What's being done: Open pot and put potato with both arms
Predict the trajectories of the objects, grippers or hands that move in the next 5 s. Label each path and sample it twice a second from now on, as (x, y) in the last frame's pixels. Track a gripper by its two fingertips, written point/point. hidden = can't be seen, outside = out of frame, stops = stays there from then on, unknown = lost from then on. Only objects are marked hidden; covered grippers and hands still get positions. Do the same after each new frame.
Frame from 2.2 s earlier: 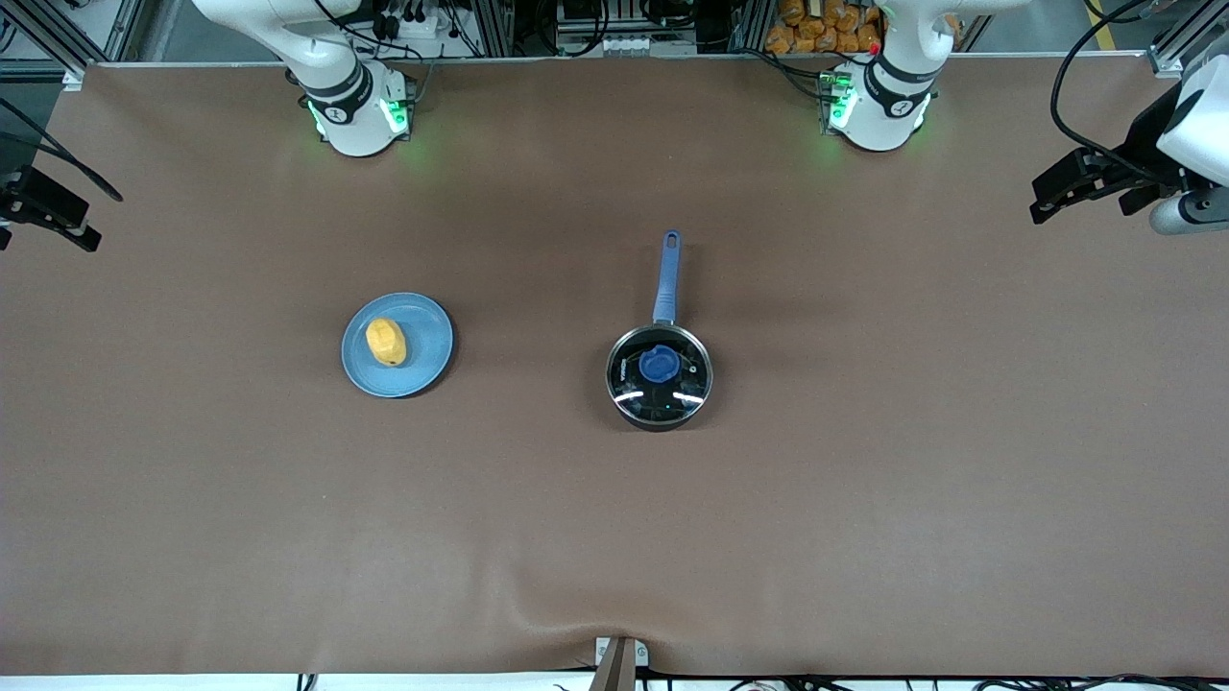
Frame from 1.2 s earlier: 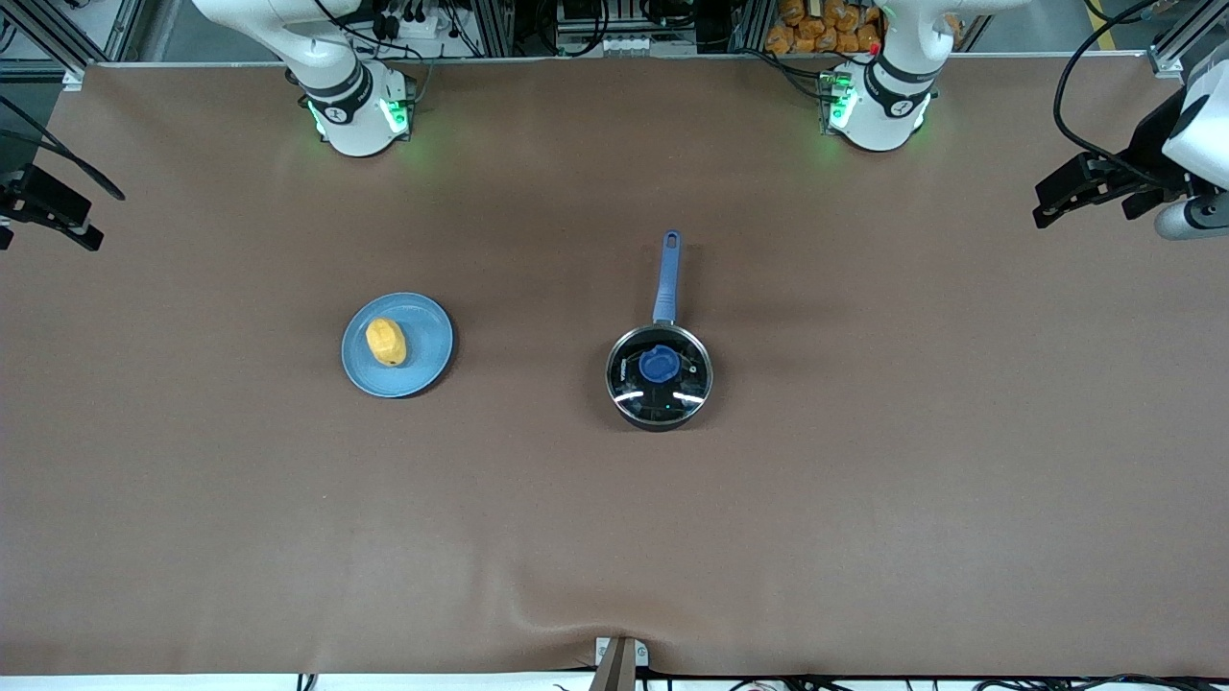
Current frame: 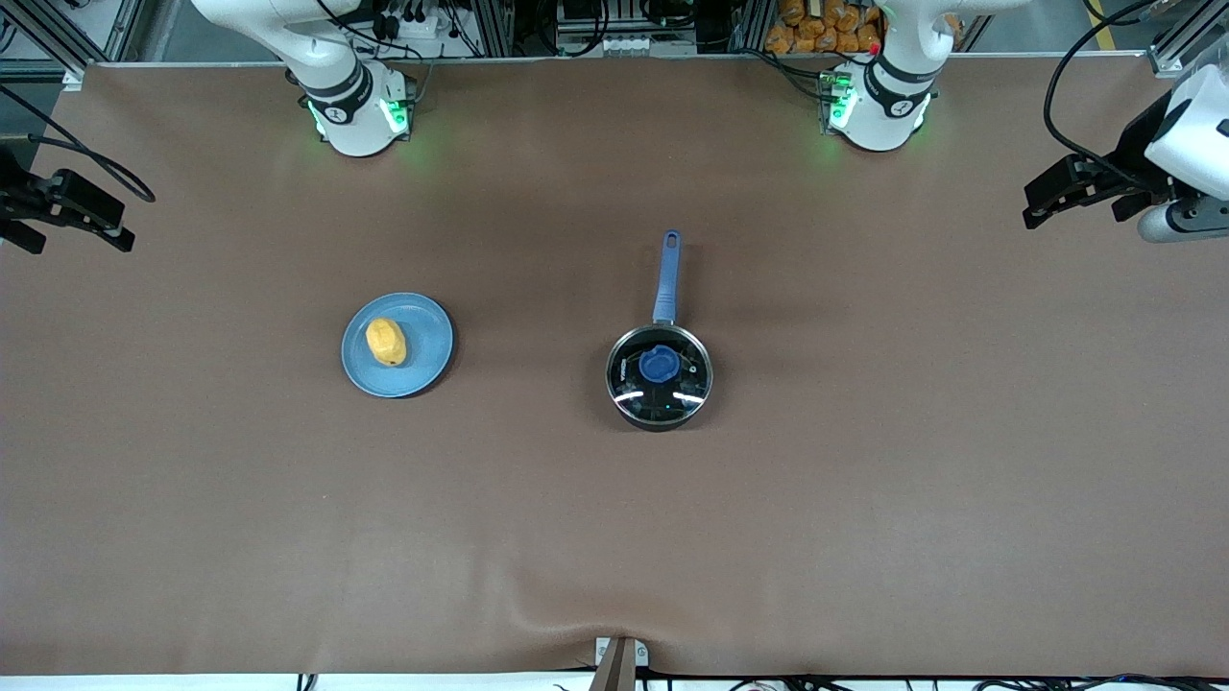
robot's left gripper: (1030, 222)/(1112, 214) (1026, 223)/(1108, 215) (945, 258)/(1023, 255) (794, 322)/(864, 314) (676, 375)/(733, 349) (636, 383)/(683, 353) stops
robot's right gripper: (45, 246)/(128, 244) (43, 245)/(125, 244) (44, 245)/(126, 244) (62, 258)/(142, 256) (147, 320)/(217, 295) (280, 329)/(335, 297) (323, 338)/(371, 307) (341, 353)/(386, 325) (352, 353)/(396, 326) (359, 357)/(402, 332) (370, 354)/(396, 339)

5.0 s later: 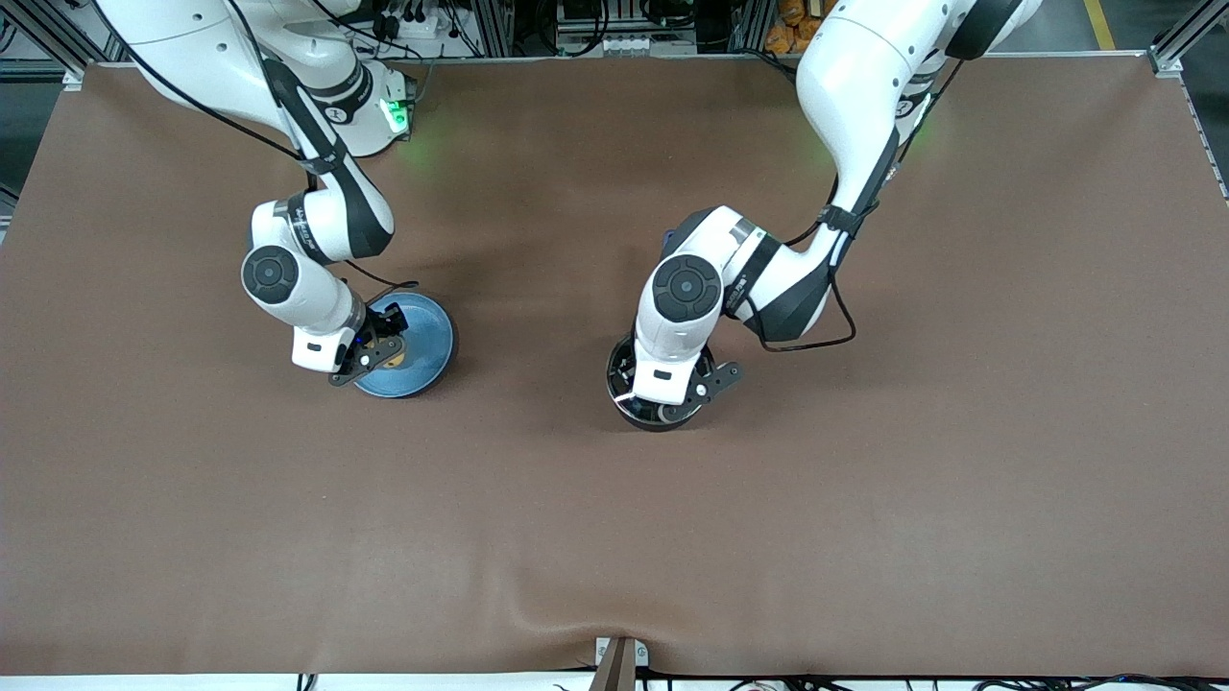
yellow potato: (386, 342) (346, 346) (306, 351) (277, 344) (337, 325) (409, 315) hidden (658, 356) (662, 367) (659, 372) (655, 376)
glass lid with blue knob: (659, 374) (660, 374) (662, 374) (703, 380) (830, 390) (926, 402) stops
robot's left gripper: (634, 384)/(679, 355) (638, 382)/(676, 357) (644, 379)/(675, 359) (670, 382)/(703, 360) (835, 395)/(874, 378) (927, 406)/(963, 397) (919, 411)/(953, 404) (915, 414)/(959, 406) (948, 399)/(1003, 390) (1009, 346)/(1079, 337) (1045, 277)/(1124, 267)
robot's right gripper: (370, 354)/(396, 339) (354, 352)/(382, 340) (324, 353)/(356, 346) (246, 338)/(284, 335) (318, 317)/(358, 314) (474, 309)/(514, 306) (609, 327)/(645, 326) (641, 360)/(675, 358) (649, 371)/(681, 369) (638, 377)/(669, 375) (638, 381)/(671, 379)

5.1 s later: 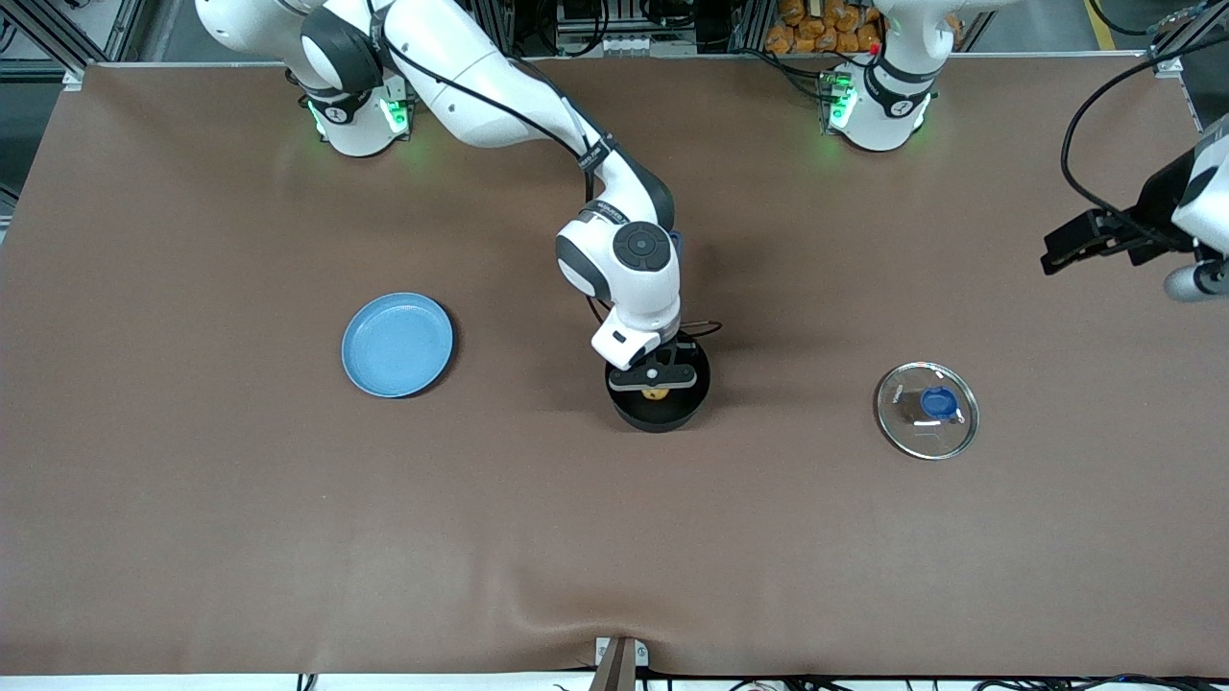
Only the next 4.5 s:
robot's left gripper: (1048, 269)/(1128, 259) (1043, 232)/(1126, 223) (1042, 224)/(1124, 215) (1025, 221)/(1107, 214) (1024, 221)/(1106, 214) (1021, 222)/(1103, 215) (1021, 220)/(1102, 212) (1025, 218)/(1108, 211) stops
robot's right gripper: (638, 381)/(671, 379) (631, 379)/(682, 377) (628, 366)/(671, 365) (508, 339)/(564, 339) (234, 266)/(314, 260) (127, 240)/(206, 240) (97, 253)/(175, 252) (47, 256)/(125, 257) stops

